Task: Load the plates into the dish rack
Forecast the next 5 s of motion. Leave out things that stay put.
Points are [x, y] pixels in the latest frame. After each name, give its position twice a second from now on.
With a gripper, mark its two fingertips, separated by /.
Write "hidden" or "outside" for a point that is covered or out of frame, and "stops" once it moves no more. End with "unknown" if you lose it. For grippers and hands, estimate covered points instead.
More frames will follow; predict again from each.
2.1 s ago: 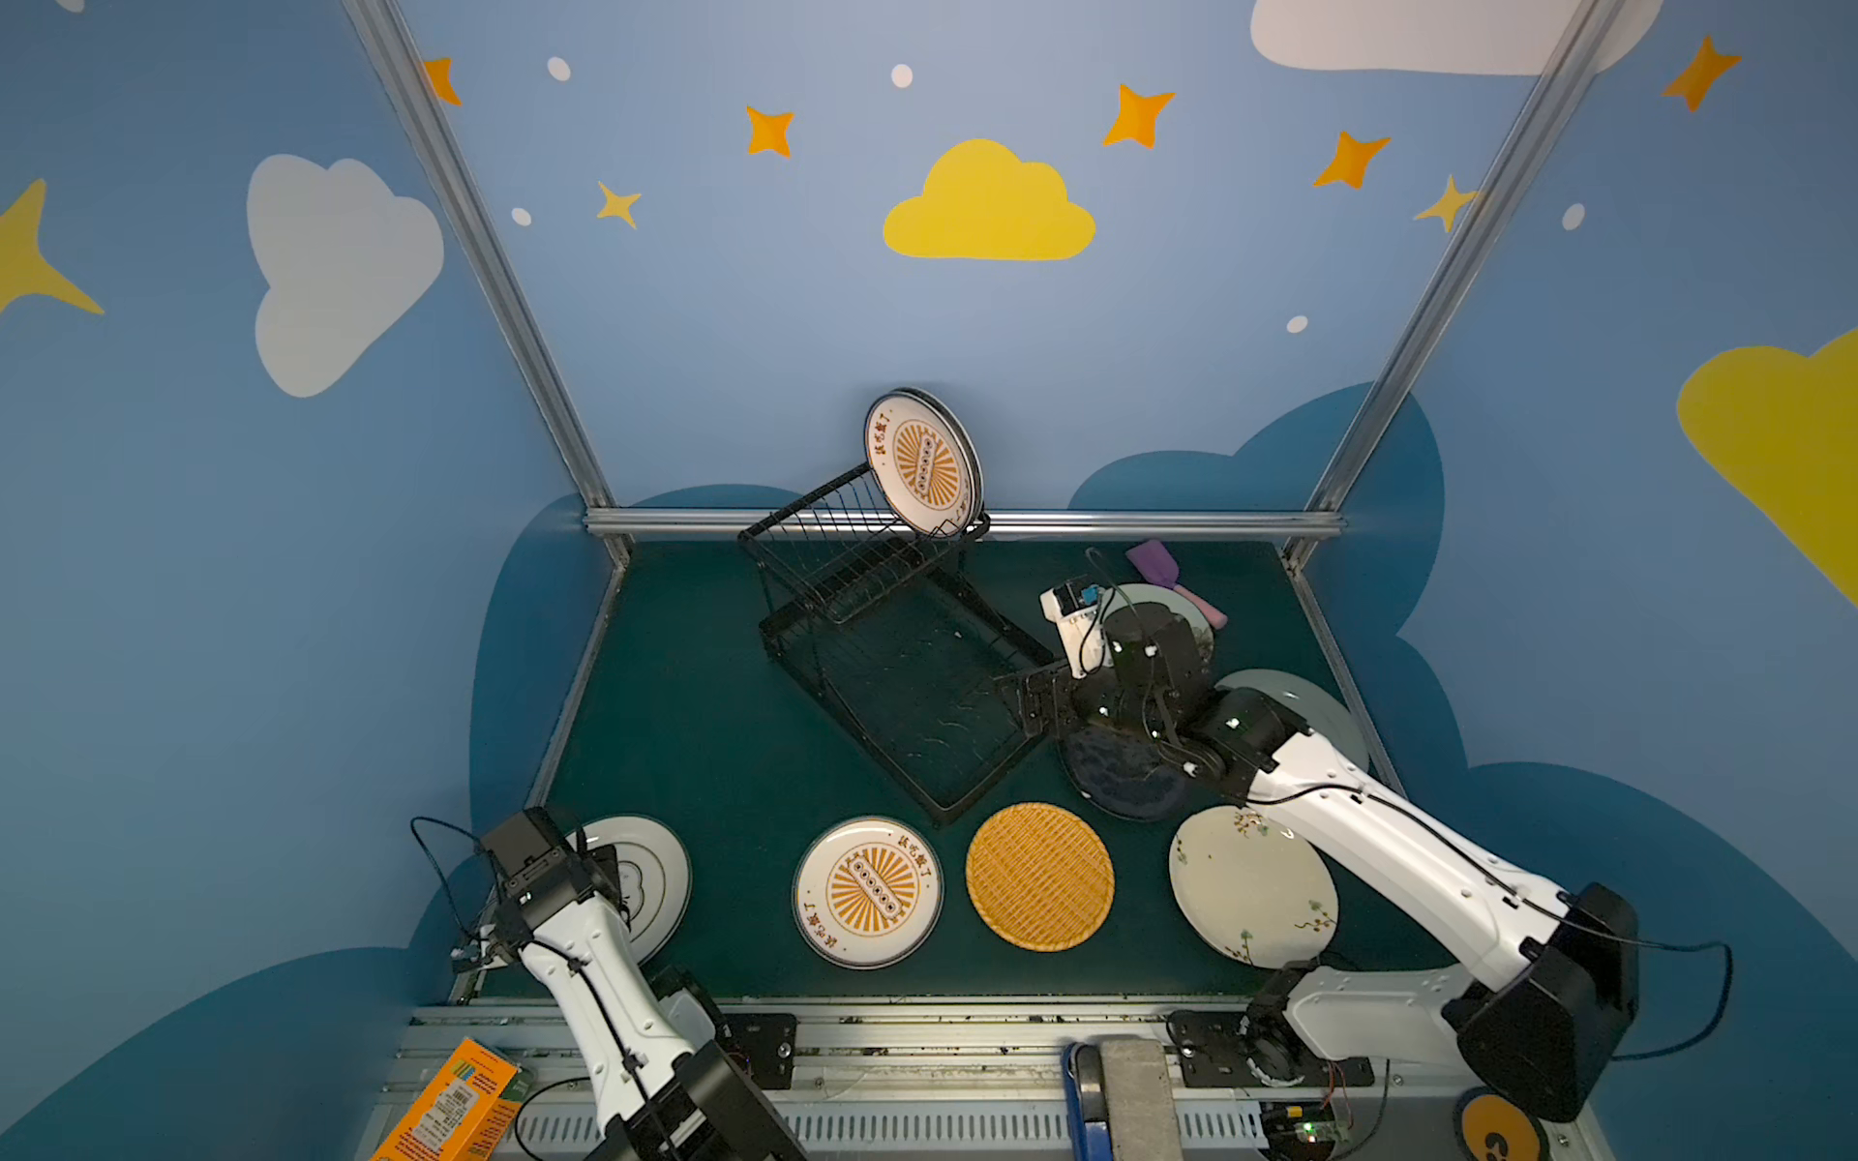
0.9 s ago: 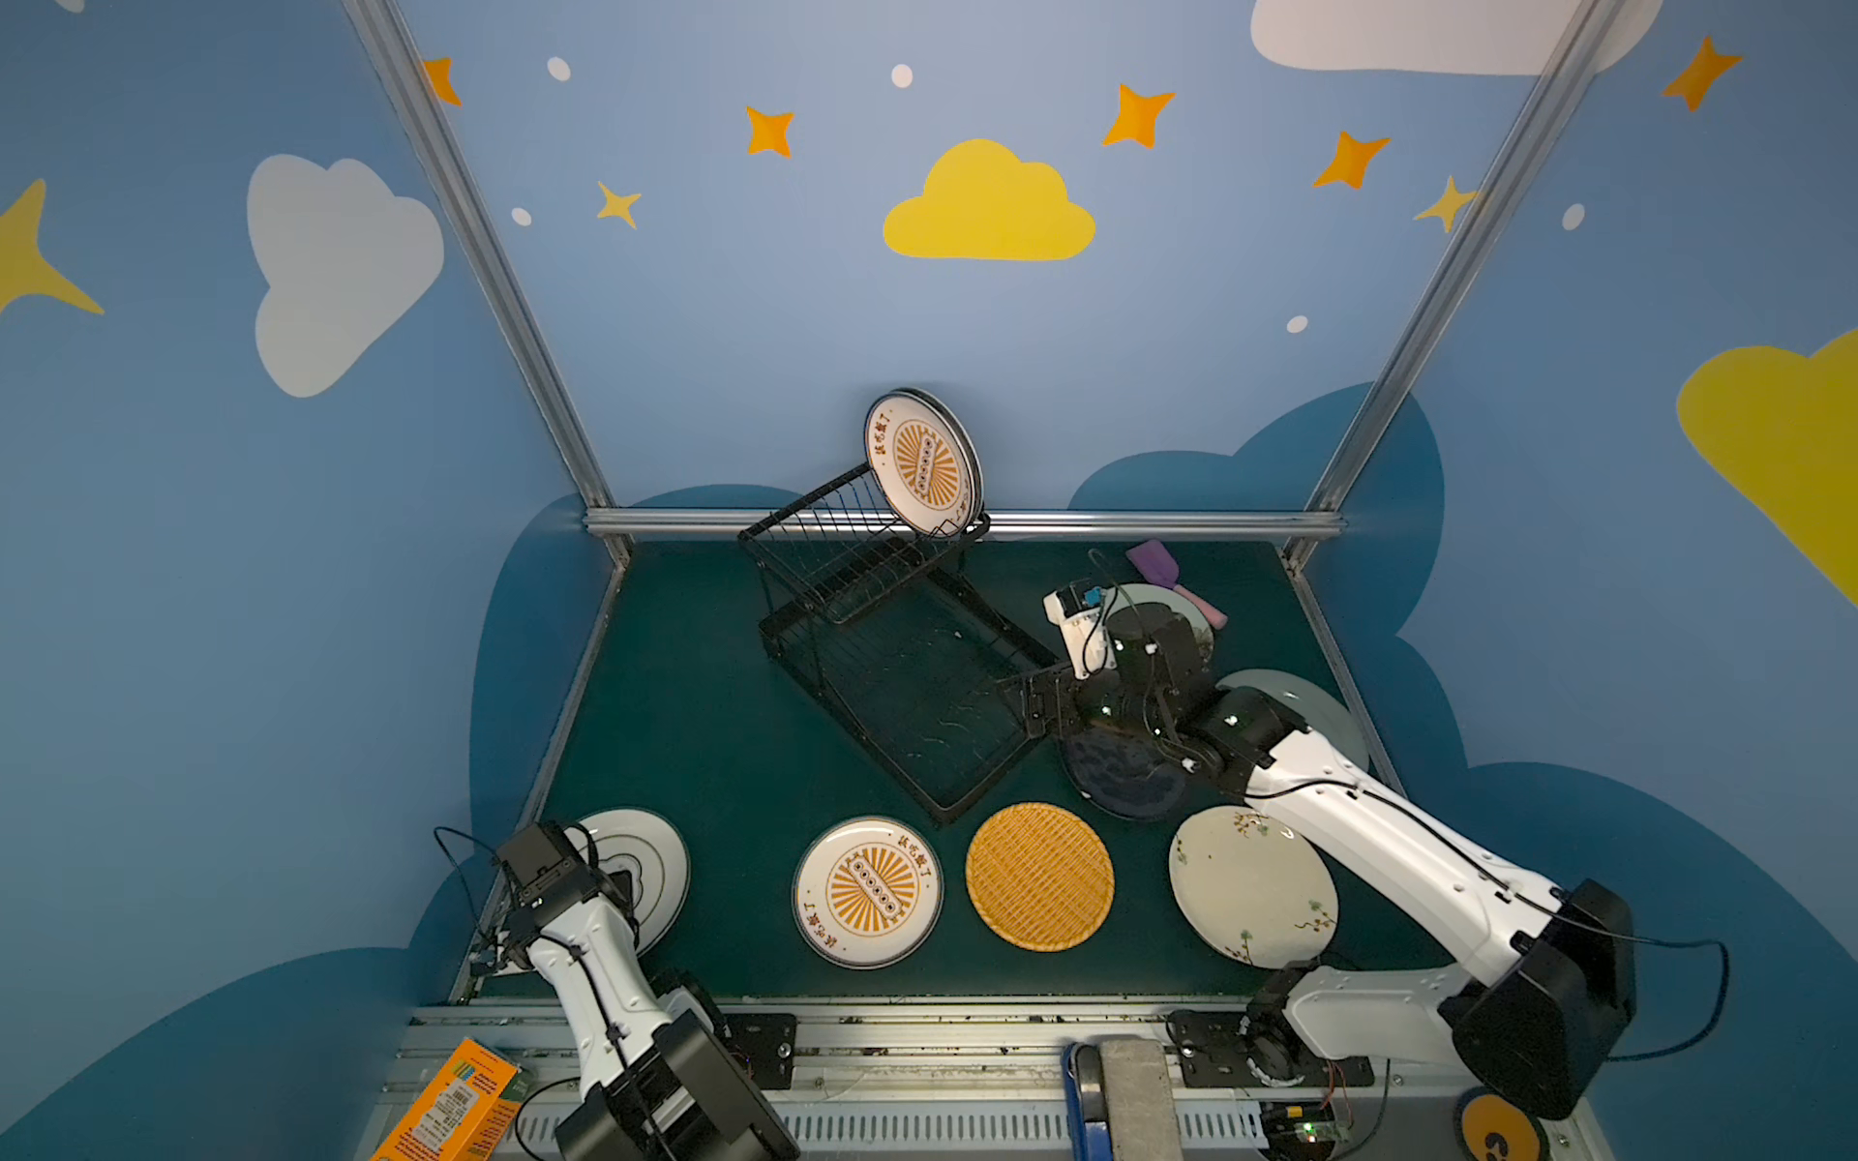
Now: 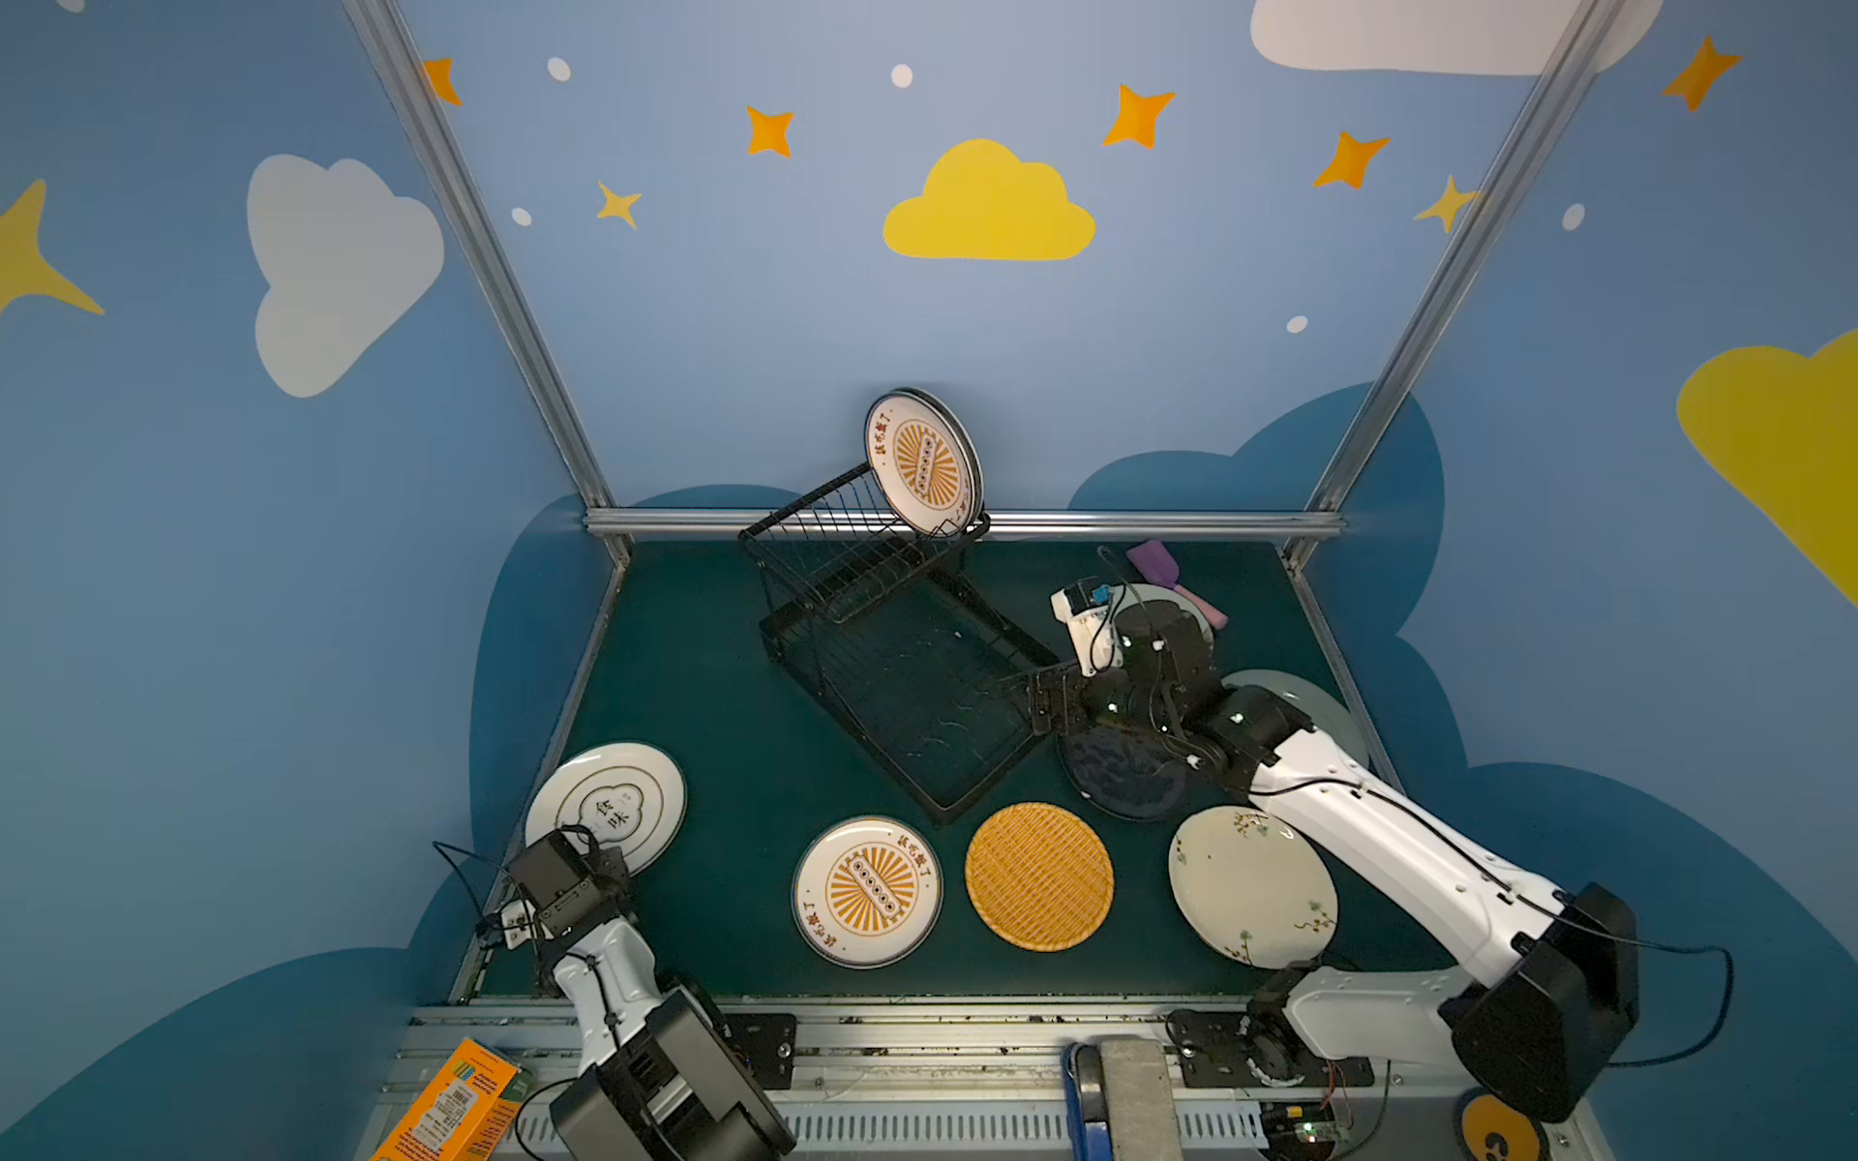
white plate with black emblem: [604, 810] [630, 792] [647, 764] [693, 748] [742, 746] [794, 747] [871, 737] [902, 728] [909, 718] [912, 714] [961, 655]
robot's left gripper: [601, 879]/[601, 872] [622, 842]/[622, 841] [638, 820]/[638, 819] [662, 795]/[662, 794] [702, 801]/[702, 800] [748, 805]/[749, 804] [820, 781]/[821, 780] [848, 755]/[849, 754] [850, 749]/[850, 749] [853, 749]/[853, 748] [793, 747]/[849, 732]
robot's right gripper: [1005, 685]/[1060, 667] [1005, 684]/[1061, 667] [1006, 683]/[1061, 667] [1000, 674]/[1052, 667] [991, 664]/[1041, 660] [972, 654]/[1018, 652] [967, 663]/[1009, 663] [977, 676]/[996, 677] [974, 685]/[986, 686] [975, 691]/[976, 691] [1026, 657]/[1027, 657]

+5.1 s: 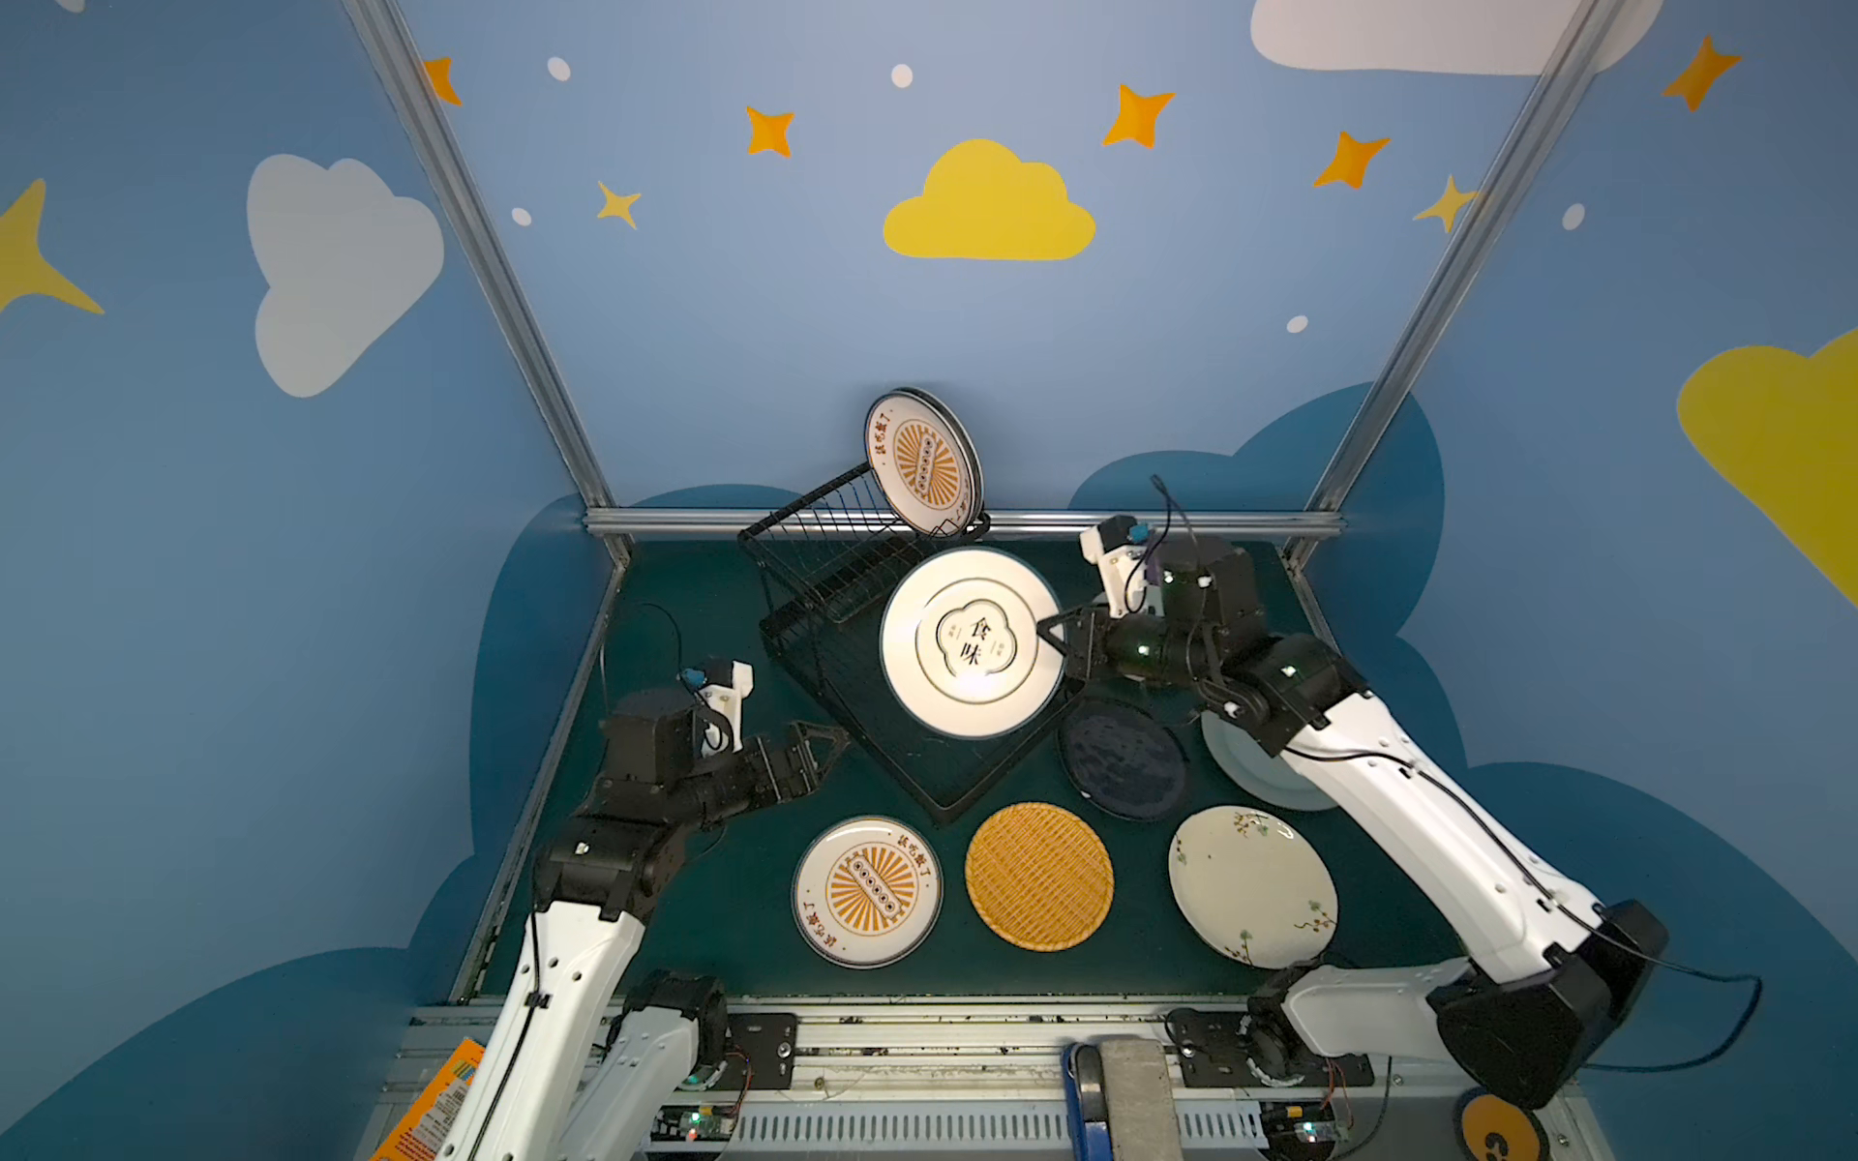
white plate with black emblem: [972, 641] [975, 479] [912, 438] [903, 432] [888, 450] [886, 452] [883, 464] [883, 465] [883, 461] [891, 438] [896, 446]
robot's right gripper: [1039, 626]/[1040, 626] [1049, 473]/[1049, 473] [966, 422]/[967, 422] [945, 413]/[946, 412] [930, 430]/[931, 430] [929, 433]/[930, 433] [924, 448]/[925, 448] [926, 444]/[927, 444] [927, 440]/[928, 439] [936, 421]/[937, 420] [943, 415]/[943, 415]

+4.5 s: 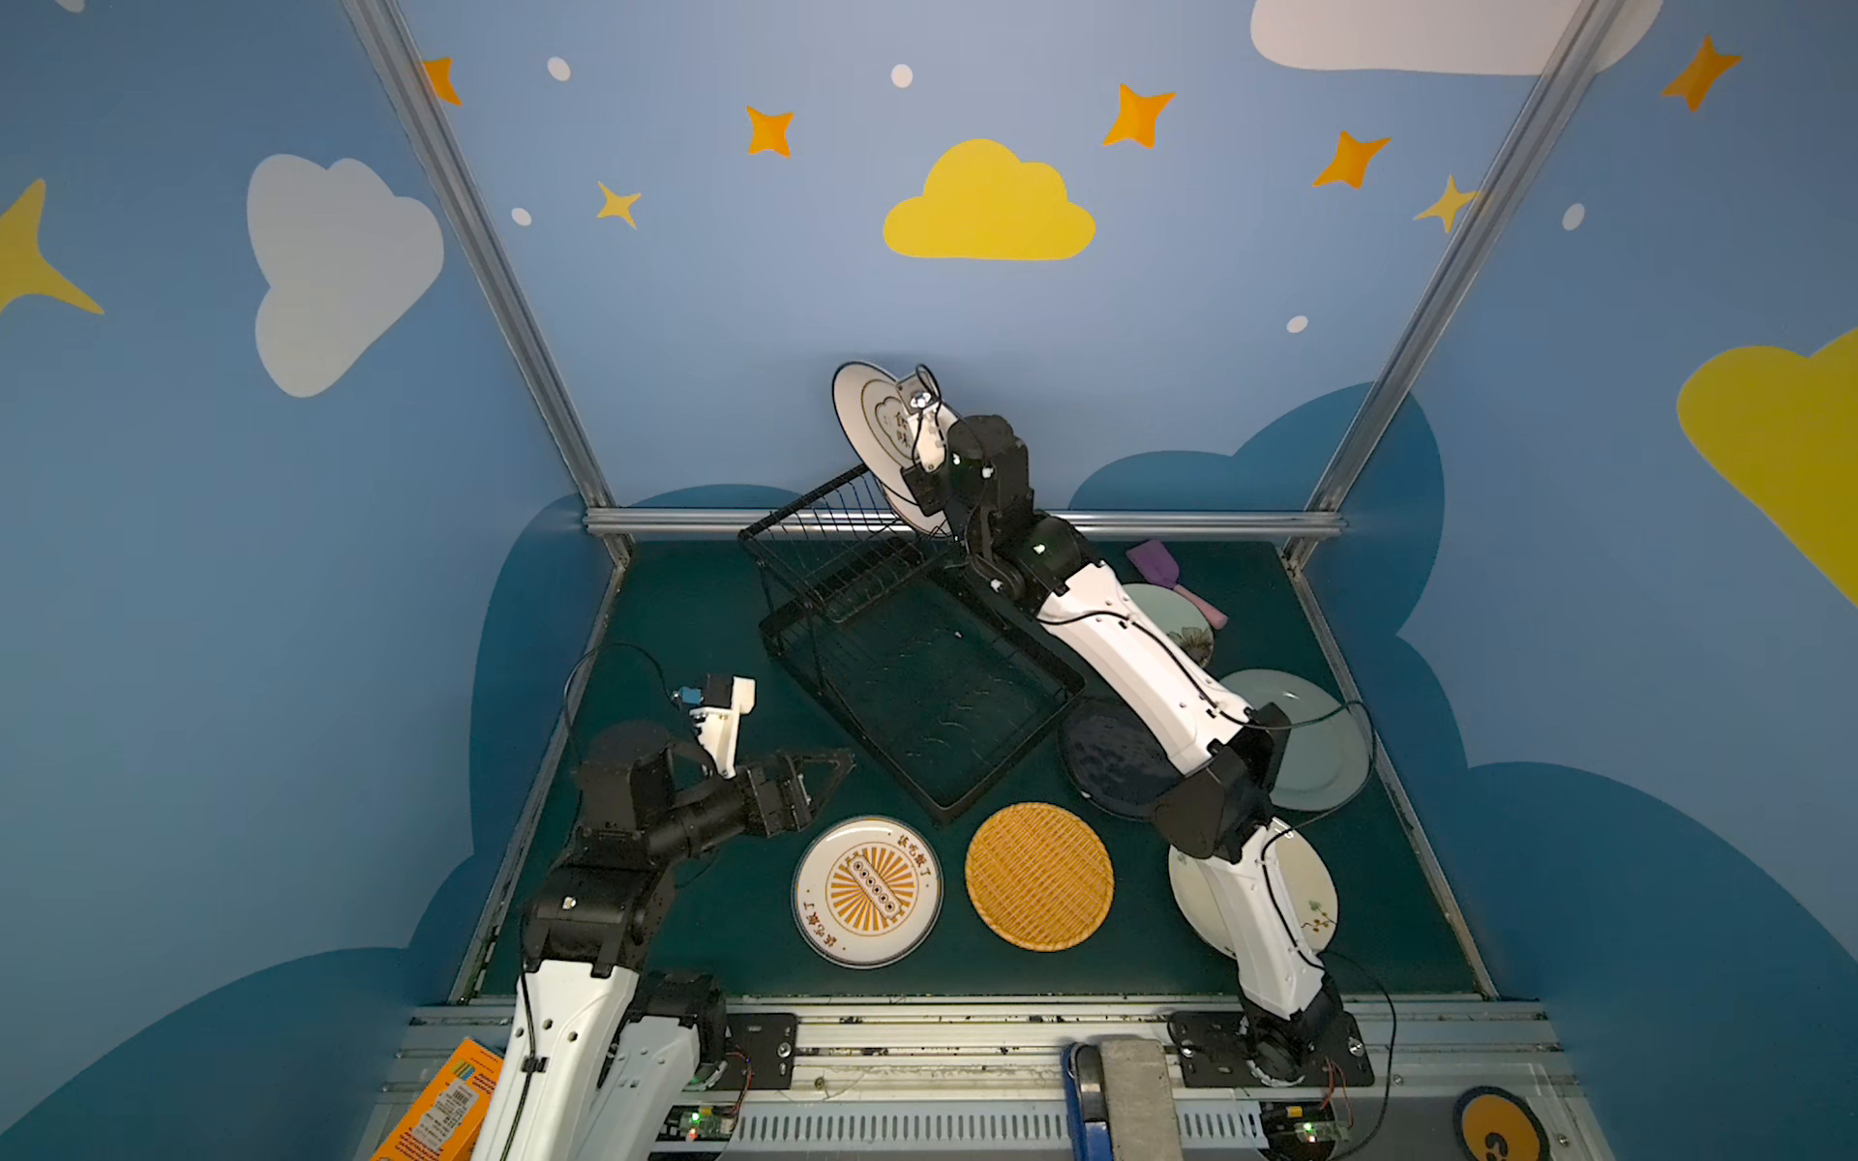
white plate with black emblem: [891, 438] [896, 446] [900, 453] [894, 459] [897, 464] stops
robot's left gripper: [802, 751]/[852, 761] [801, 750]/[851, 760] [800, 749]/[850, 759] [798, 748]/[849, 758] [798, 748]/[848, 758] [798, 746]/[847, 756] [796, 746]/[846, 755] [793, 745]/[843, 753] [781, 763]/[832, 753] [786, 888]/[827, 831] [800, 891]/[840, 845]
robot's right gripper: [936, 421]/[937, 420] [943, 415]/[943, 415] [941, 435]/[942, 434] [937, 441]/[937, 441] [936, 444]/[937, 444] [936, 448]/[937, 448] [930, 455]/[934, 453] [912, 461]/[937, 447] [920, 425]/[983, 396] [1014, 574]/[1082, 548] [1046, 658]/[1101, 645]

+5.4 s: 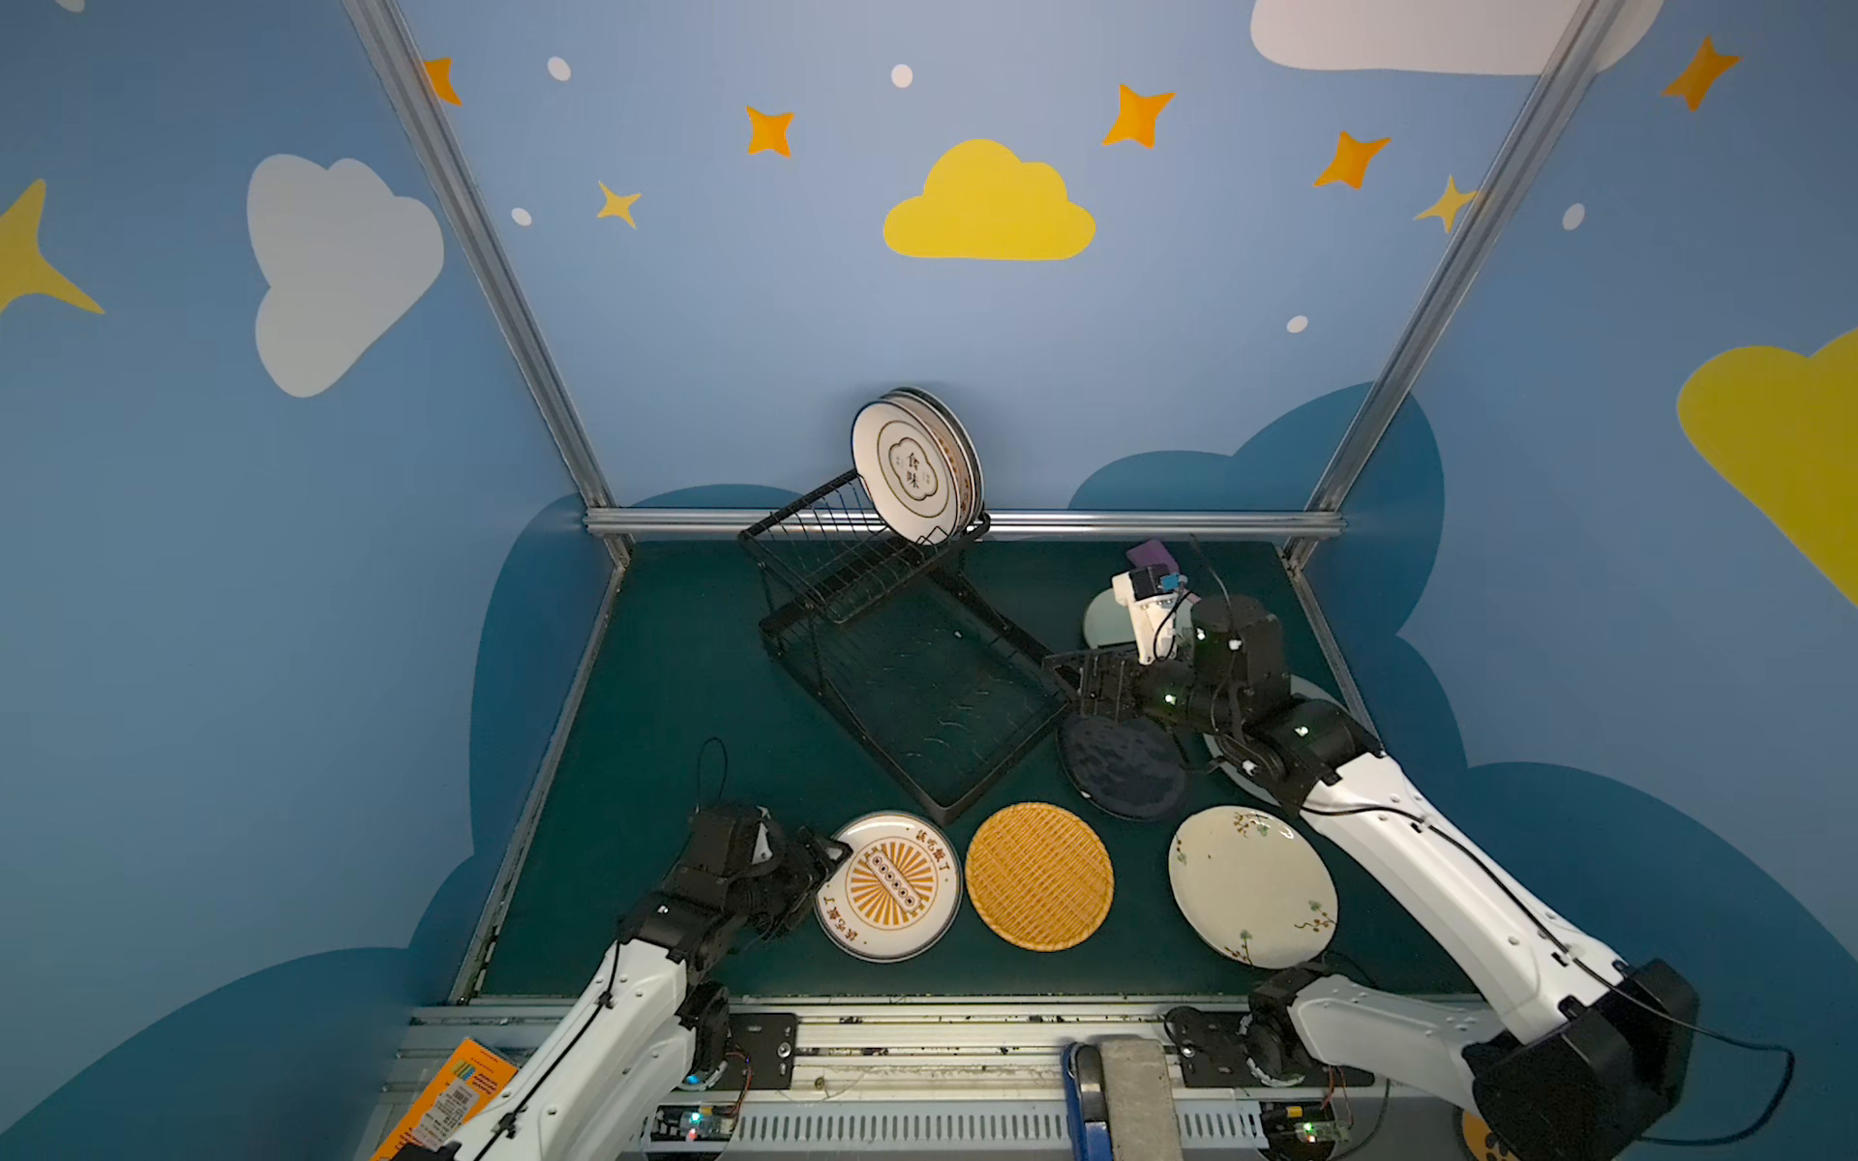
white plate with orange sunburst: [886, 885] [890, 884] [894, 883] [887, 866] [861, 826] [896, 763] [953, 704] [959, 681] [960, 590] [920, 457] [902, 461]
robot's left gripper: [821, 890]/[854, 856] [837, 892]/[856, 874] [839, 884]/[845, 879] [833, 880]/[834, 879] [791, 846]/[792, 846] [851, 739]/[851, 739] [889, 685]/[889, 685] [883, 687]/[892, 684] [770, 733]/[829, 720] [779, 776]/[837, 779] [781, 770]/[835, 782]
robot's right gripper: [1048, 662]/[1098, 651] [1041, 667]/[1090, 661] [1040, 667]/[1088, 662] [1036, 669]/[1082, 666] [1026, 664]/[1071, 663] [1013, 663]/[1046, 668] [1006, 680]/[1021, 684] [997, 687]/[997, 687] [1021, 579]/[1022, 578] [952, 449]/[954, 448] [908, 447]/[909, 447]

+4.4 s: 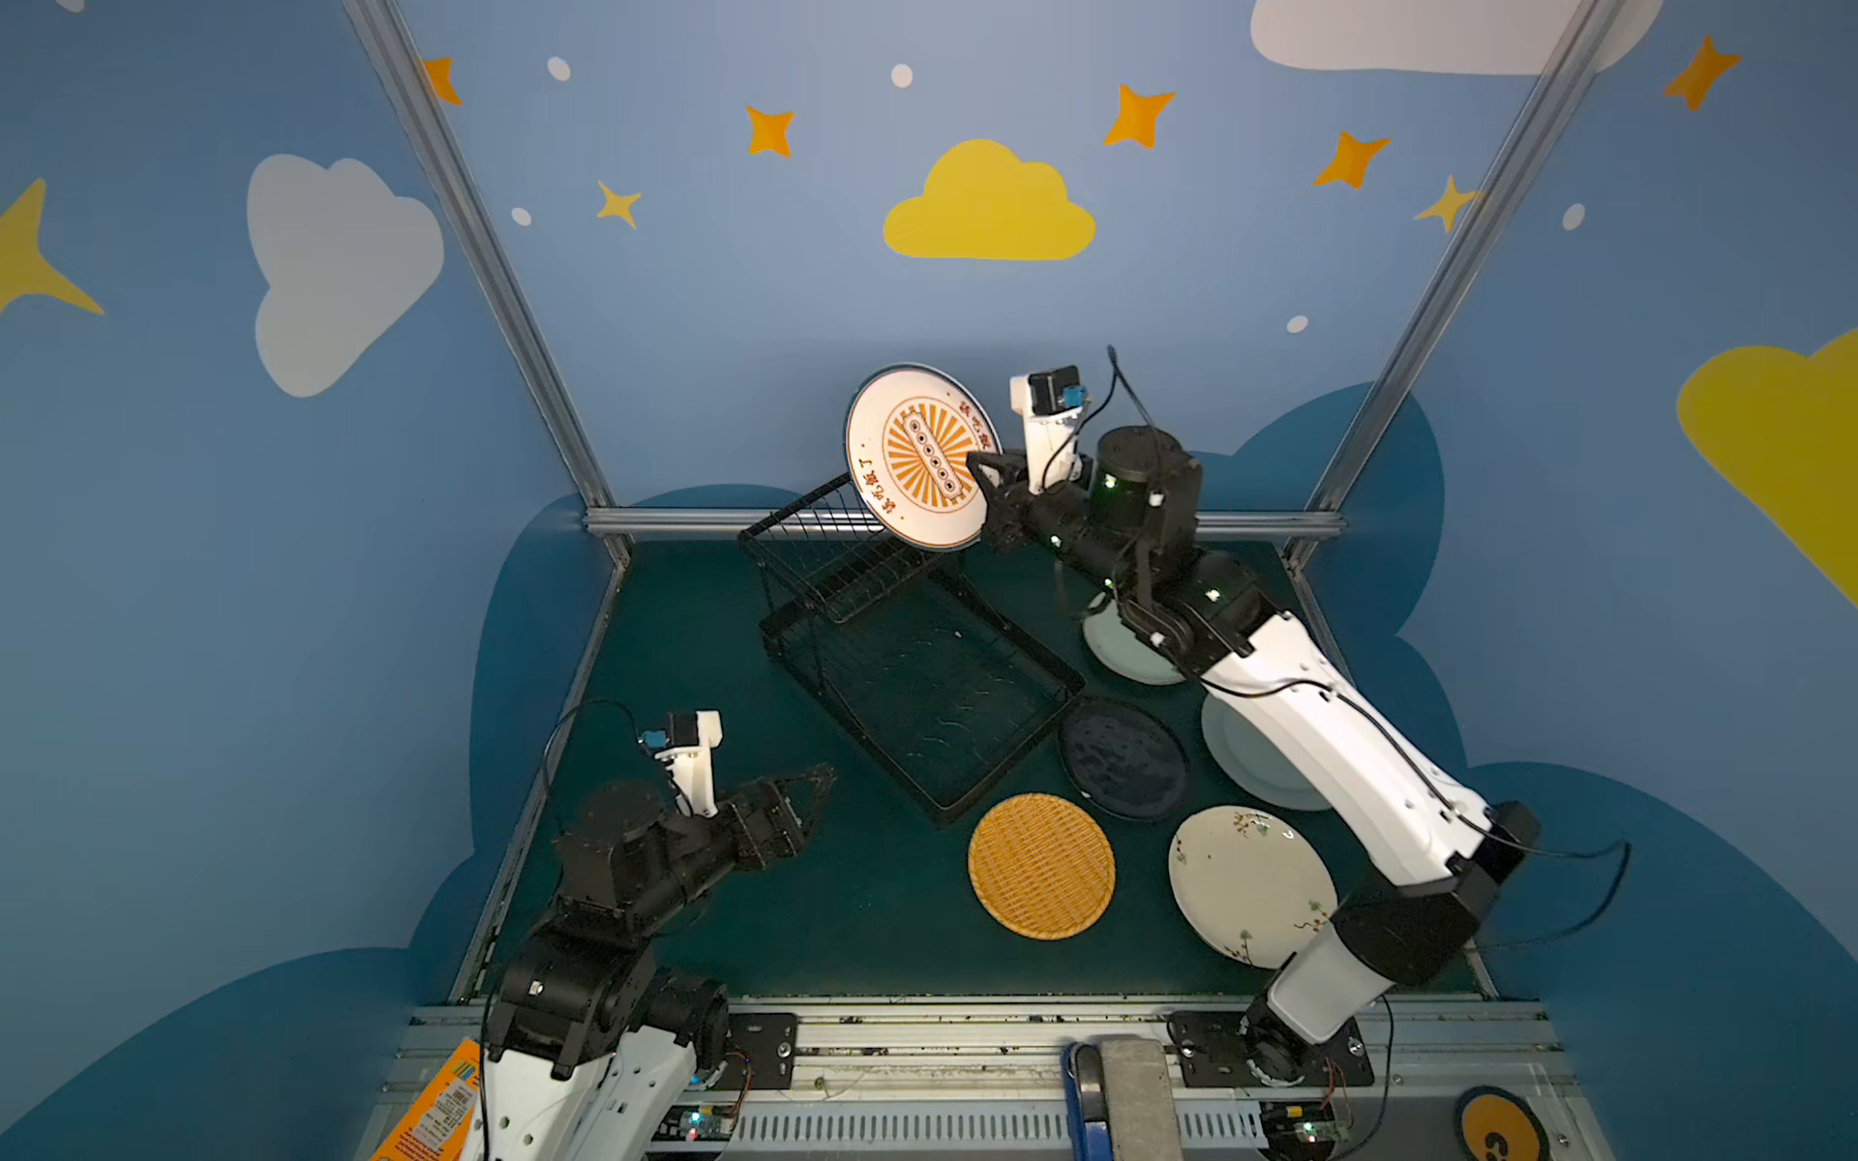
white plate with orange sunburst: [923, 456] [905, 460] [888, 465] [876, 470] [875, 475] [879, 476] [878, 485] stops
robot's right gripper: [971, 455]/[972, 455] [912, 447]/[913, 446] [912, 441]/[913, 440] [906, 459]/[907, 458] [908, 454]/[909, 454] [909, 459]/[910, 458] [906, 470]/[907, 469] [911, 472]/[912, 471] [908, 473]/[910, 473] [895, 475]/[908, 467] [878, 470]/[912, 450]

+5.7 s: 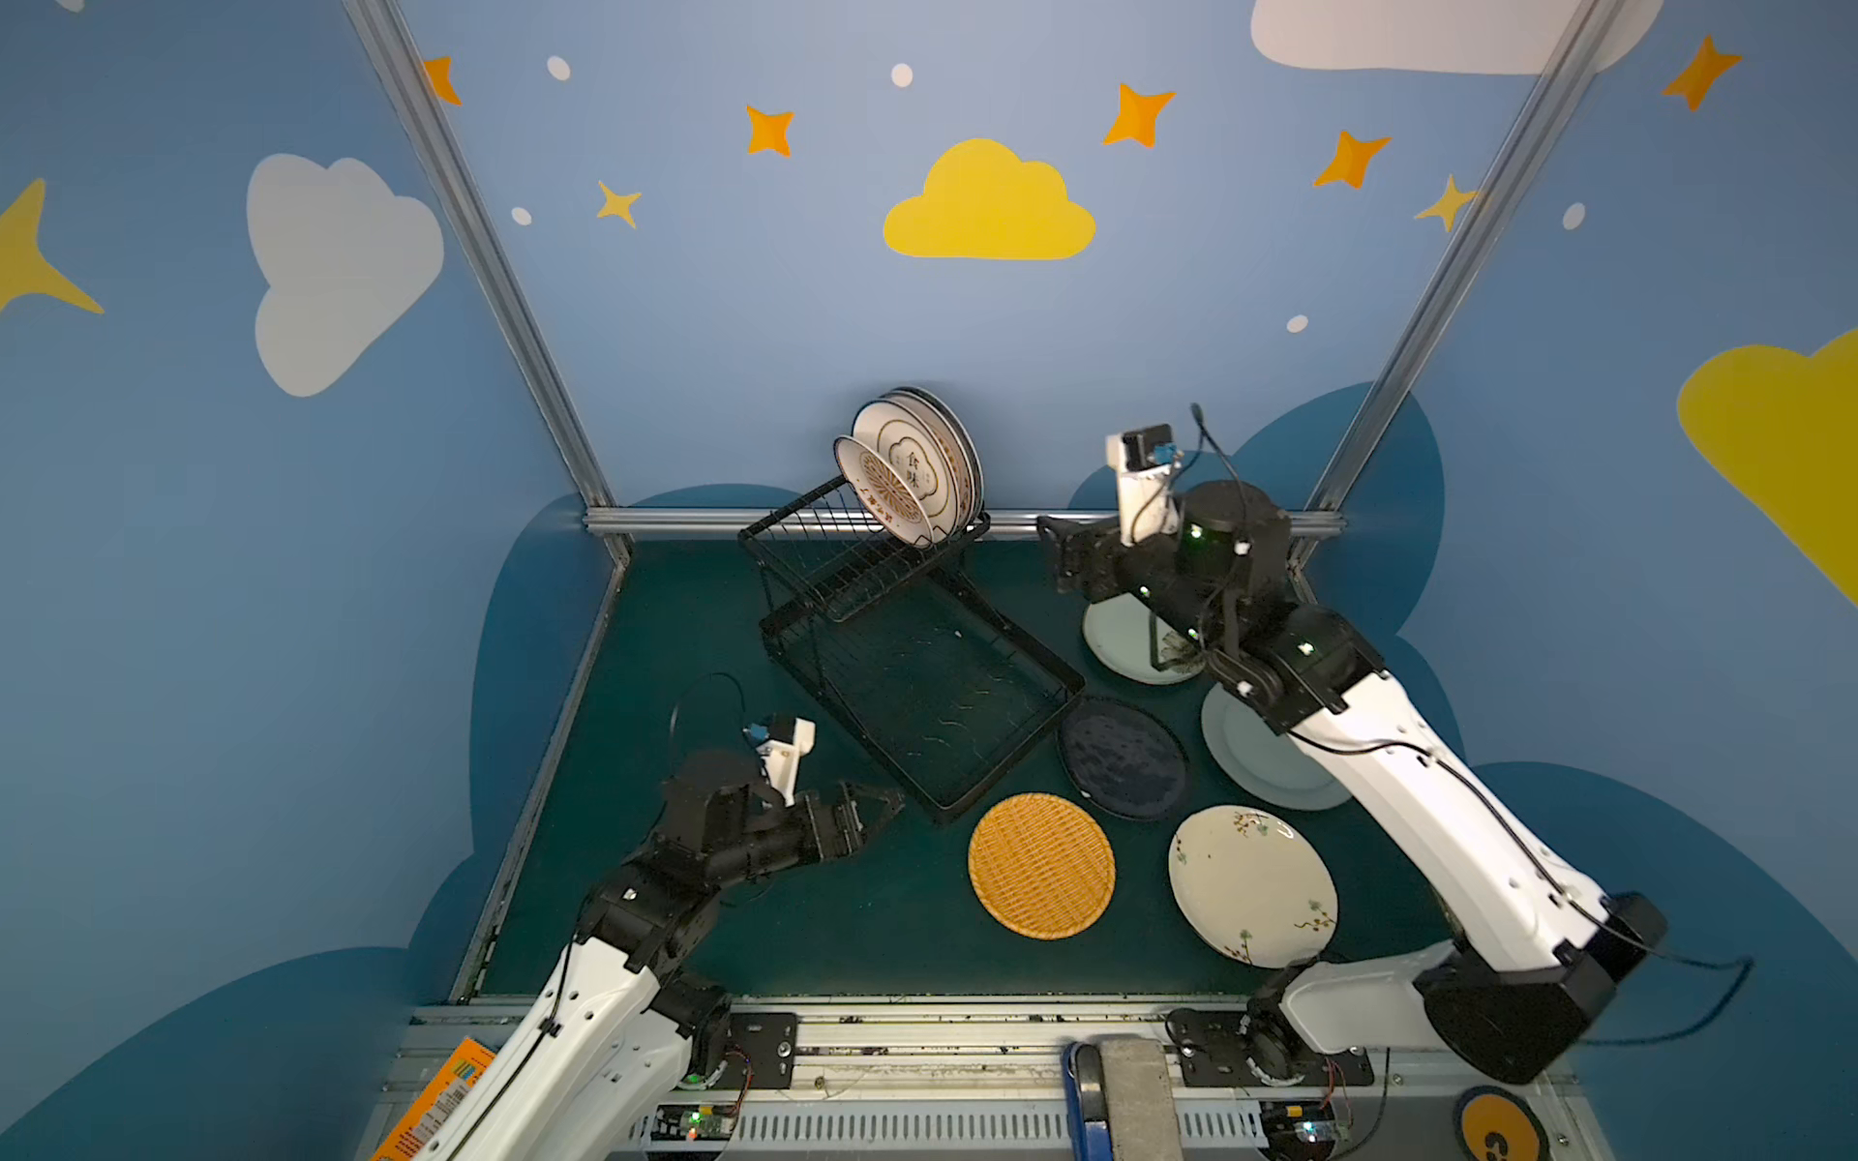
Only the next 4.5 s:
yellow woven plate: [1042, 865] [1042, 865] [1042, 865] [1042, 865] [1048, 865] [1045, 868] [995, 756] [975, 710] stops
robot's left gripper: [855, 808]/[902, 804] [942, 896]/[991, 889] [984, 881]/[1019, 872] [984, 882]/[996, 877] [994, 879]/[996, 878] [991, 875]/[992, 874] [936, 761]/[936, 759] [920, 737]/[920, 736] [921, 739]/[921, 738] [897, 744]/[912, 725]
robot's right gripper: [1038, 520]/[1110, 498] [1102, 697]/[1155, 706] [1118, 686]/[1162, 703] [1119, 690]/[1159, 710] [1118, 690]/[1158, 710] [1123, 679]/[1163, 699] [1082, 672]/[1115, 687] [1041, 690]/[1059, 698] [1020, 689]/[1027, 693] [1019, 685]/[1020, 686]

